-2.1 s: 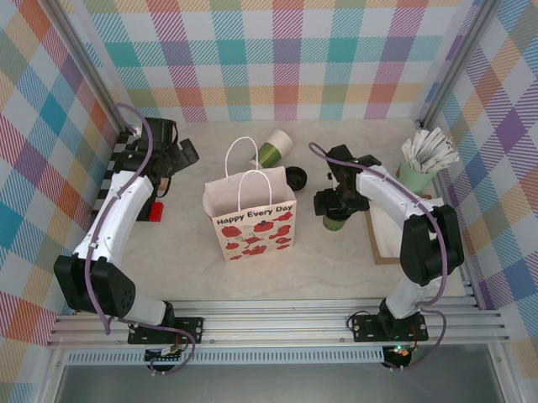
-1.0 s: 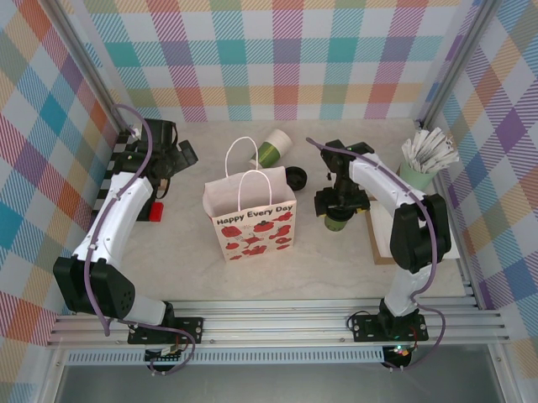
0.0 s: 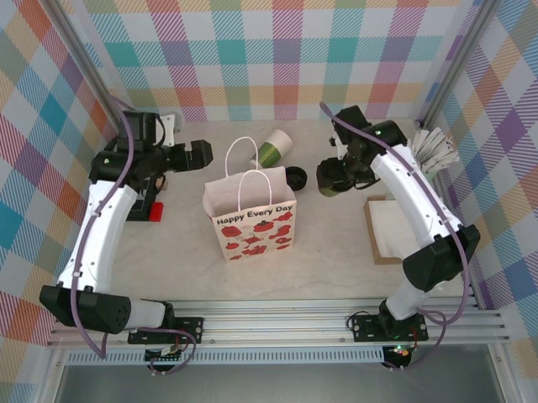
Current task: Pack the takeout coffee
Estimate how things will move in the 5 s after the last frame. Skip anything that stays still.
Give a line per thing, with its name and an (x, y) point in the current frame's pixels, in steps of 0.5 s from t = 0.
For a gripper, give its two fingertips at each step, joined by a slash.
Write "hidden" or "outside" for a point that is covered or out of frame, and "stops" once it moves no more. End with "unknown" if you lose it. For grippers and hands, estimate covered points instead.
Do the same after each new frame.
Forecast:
printed paper bag: (252, 213) (253, 213) (253, 213) (256, 217) (256, 220) (261, 217) (263, 216) (261, 211) (258, 211) (256, 214) (253, 220)
green coffee cup with black lid: (331, 181) (301, 173) (270, 164) (244, 194) (252, 216) (256, 221) hidden hidden hidden hidden hidden
robot's left gripper: (178, 157)/(208, 153) (186, 206)/(211, 201) (202, 199)/(210, 197) (214, 195)/(214, 195) (217, 182)/(217, 182) (226, 170)/(226, 170) (233, 163)/(233, 163) (232, 159)/(233, 159) (228, 169)/(237, 168) (227, 179)/(230, 179) (227, 181)/(227, 181)
robot's right gripper: (326, 183)/(353, 179) (301, 149)/(328, 138) (273, 175)/(295, 158) (247, 199)/(267, 183) (254, 223)/(272, 205) (259, 228)/(275, 209) (261, 234)/(278, 216) (261, 229)/(280, 212) (262, 230)/(280, 213) (259, 232)/(277, 216) (252, 237)/(270, 223)

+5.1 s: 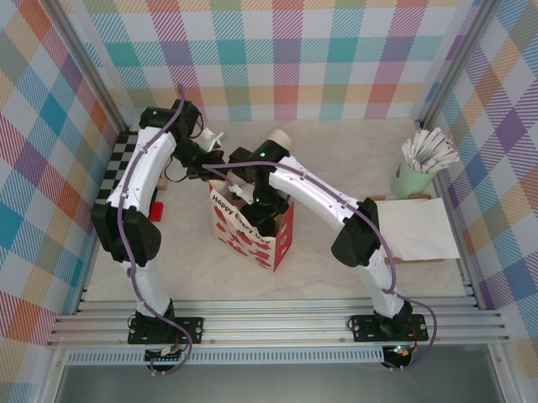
robot's right gripper: (253, 237)/(271, 222) (260, 237)/(278, 221) (264, 238)/(281, 221) stops

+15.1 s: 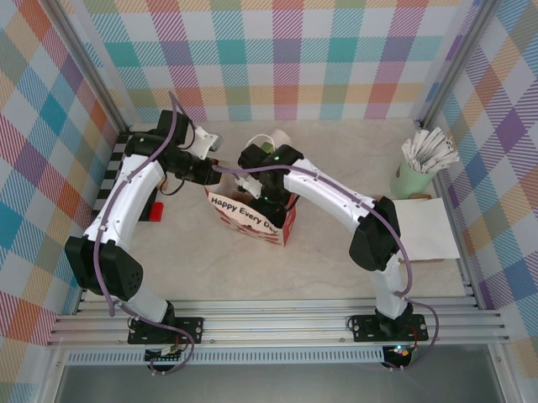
robot's right gripper: (258, 224)/(273, 209) (258, 224)/(273, 209) (260, 222)/(275, 206) (256, 210)/(272, 195) (253, 199)/(270, 184) (266, 210)/(281, 193) (267, 218)/(282, 203) (267, 222)/(281, 207) stops

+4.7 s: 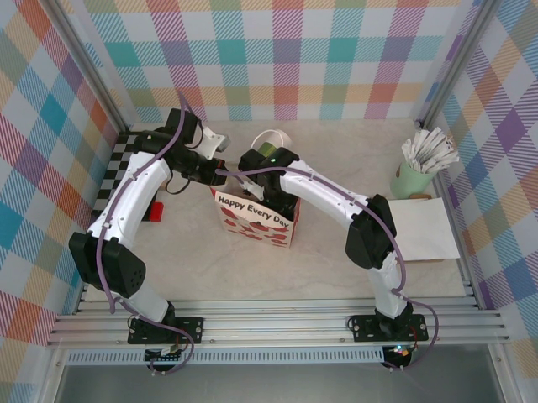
printed paper bag: (256, 207) (256, 206) (256, 206) (256, 206) (256, 205) (256, 205) (256, 204) (255, 196) stops
robot's right gripper: (268, 224)/(282, 208) (266, 223)/(280, 207) (265, 221)/(278, 207) (264, 221)/(277, 206) (263, 221)/(277, 207) (263, 221)/(276, 206) (264, 220)/(278, 205) (259, 213)/(277, 196) stops

